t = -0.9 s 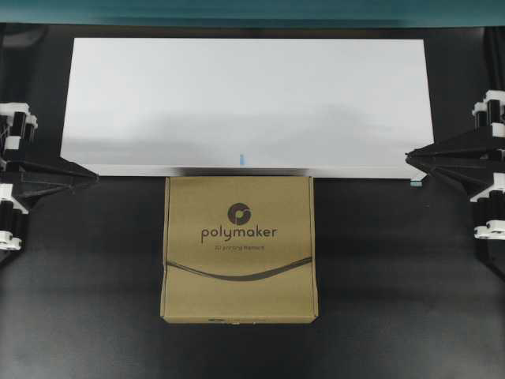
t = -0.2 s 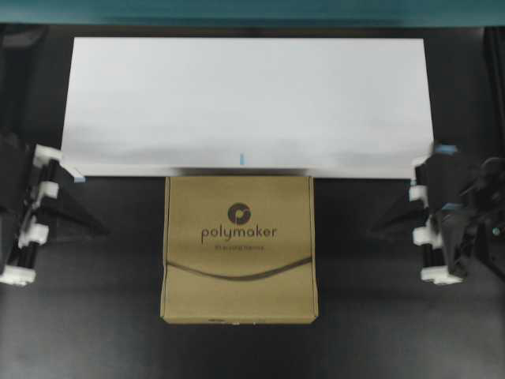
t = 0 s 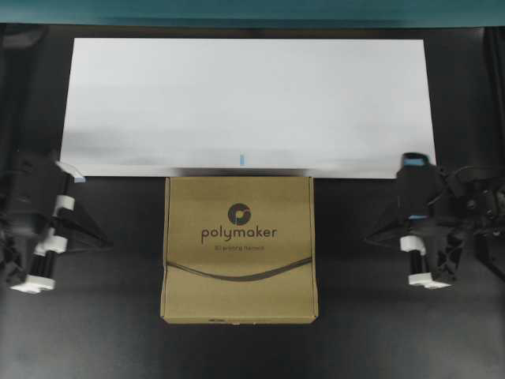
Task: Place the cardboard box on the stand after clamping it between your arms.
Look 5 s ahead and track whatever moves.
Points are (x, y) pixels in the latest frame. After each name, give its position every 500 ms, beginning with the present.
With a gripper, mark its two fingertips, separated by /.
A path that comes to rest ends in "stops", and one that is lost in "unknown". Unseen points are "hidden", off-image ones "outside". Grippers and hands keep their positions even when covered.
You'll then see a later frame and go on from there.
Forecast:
brown cardboard box: (240, 249) (240, 249) (240, 249) (241, 250) (242, 246) (243, 226) (244, 197) (243, 158) (243, 126) (246, 106) (248, 86)
robot's left gripper: (119, 239)/(118, 245) (139, 227)/(133, 279) (161, 240)/(156, 286) (183, 243)/(179, 289) (184, 238)/(180, 285) (184, 213)/(183, 265) (183, 172)/(182, 226) (181, 115)/(185, 166) (180, 90)/(185, 138) (178, 65)/(189, 110) (179, 48)/(192, 92)
robot's right gripper: (363, 248)/(362, 239) (350, 276)/(347, 229) (319, 280)/(317, 235) (302, 282)/(301, 236) (300, 281)/(299, 234) (317, 272)/(314, 219) (315, 242)/(313, 188) (309, 193)/(309, 140) (301, 168)/(299, 116) (295, 136)/(296, 86) (304, 114)/(307, 65)

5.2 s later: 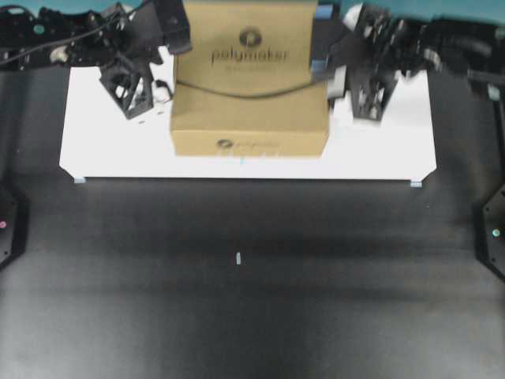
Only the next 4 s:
brown cardboard box: (249, 78) (246, 88) (243, 98) stops
robot's left gripper: (176, 49)/(190, 93) (158, 51)/(173, 95) (125, 39)/(143, 86) (72, 74)/(86, 128) (39, 111)/(39, 169) (51, 131)/(46, 190) (52, 129)/(47, 188) (54, 131)/(49, 190) (56, 132)/(51, 190)
robot's right gripper: (308, 107)/(311, 58) (320, 124)/(322, 73) (340, 115)/(350, 62) (371, 135)/(384, 79) (426, 178)/(427, 121) (461, 187)/(457, 128) (461, 187)/(457, 129) (455, 205)/(449, 147) (461, 216)/(450, 158)

